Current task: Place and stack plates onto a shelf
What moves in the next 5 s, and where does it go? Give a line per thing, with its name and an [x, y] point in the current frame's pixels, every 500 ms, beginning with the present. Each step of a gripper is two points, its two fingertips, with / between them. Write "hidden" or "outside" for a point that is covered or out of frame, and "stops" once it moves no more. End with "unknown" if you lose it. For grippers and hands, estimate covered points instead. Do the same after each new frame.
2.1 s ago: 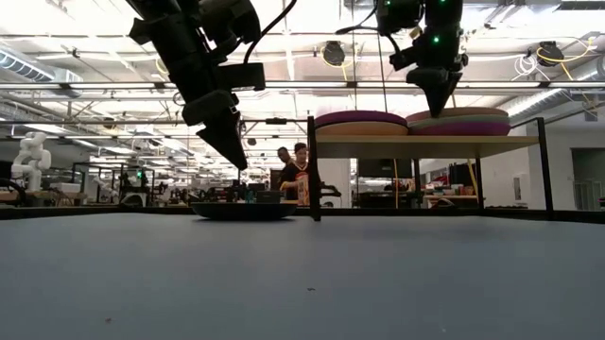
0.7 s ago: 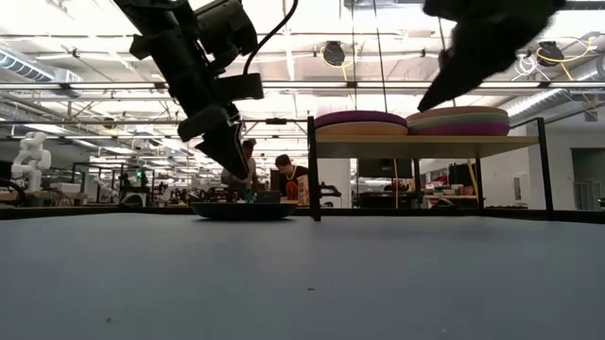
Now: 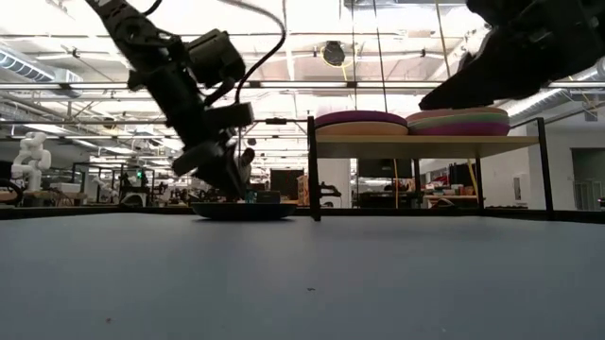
black plate: [244, 211] [241, 207] [237, 204] [244, 190] [251, 130] [265, 62] [304, 44] [345, 61] [356, 83] [358, 101] [359, 109]
robot's left gripper: [244, 190]/[240, 197] [232, 202]/[228, 210] [226, 209]/[223, 213] [230, 203]/[230, 204] [241, 133]/[241, 133] [260, 60]/[260, 60] [295, 35]/[295, 36] [348, 50]/[348, 50] [346, 75]/[346, 75] [351, 97]/[351, 97] [350, 107]/[349, 107]
robot's right gripper: [429, 100]/[424, 104] [429, 95]/[424, 100] [428, 93]/[423, 98] [428, 92]/[423, 98] [428, 91]/[423, 97] [429, 90]/[423, 96] [429, 87]/[423, 93] [429, 87]/[423, 94] [429, 88]/[423, 94] [432, 85]/[425, 92] [434, 85]/[427, 91]

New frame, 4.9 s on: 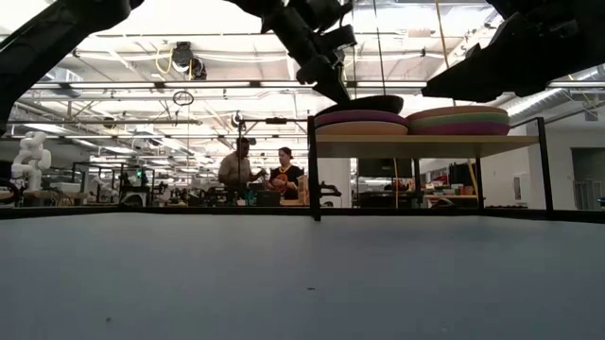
robot's left gripper: [351, 106]/[351, 106] [349, 107]/[349, 107] [352, 105]/[351, 106] [342, 62]/[341, 60] [323, 35]/[315, 23] [312, 68]/[310, 61] [278, 71]/[276, 65] [275, 75]/[275, 70] [263, 75]/[262, 73] [204, 98]/[204, 98] [192, 99]/[192, 99]
robot's right gripper: [434, 85]/[426, 91] [434, 85]/[427, 92] [434, 85]/[427, 92] [434, 85]/[426, 91] [422, 63]/[422, 69] [401, 53]/[401, 53] [390, 92]/[390, 92] [390, 97]/[390, 97] [392, 75]/[392, 75] [403, 70]/[403, 70] [415, 80]/[415, 80]

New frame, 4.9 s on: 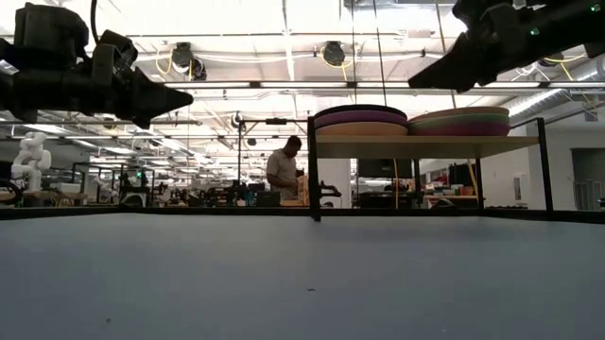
robot's left gripper: [192, 98]/[192, 98] [185, 95]/[185, 95] [177, 90]/[177, 90] [175, 104]/[175, 104] [177, 105]/[177, 105] [176, 99]/[176, 99] [158, 78]/[158, 78] [150, 85]/[150, 85] [139, 78]/[139, 78] [133, 74]/[133, 74] [133, 75]/[133, 75]
robot's right gripper: [413, 78]/[413, 78] [435, 88]/[435, 88] [470, 93]/[470, 93] [478, 106]/[478, 106] [495, 92]/[495, 92] [505, 75]/[505, 75] [501, 77]/[501, 77] stops

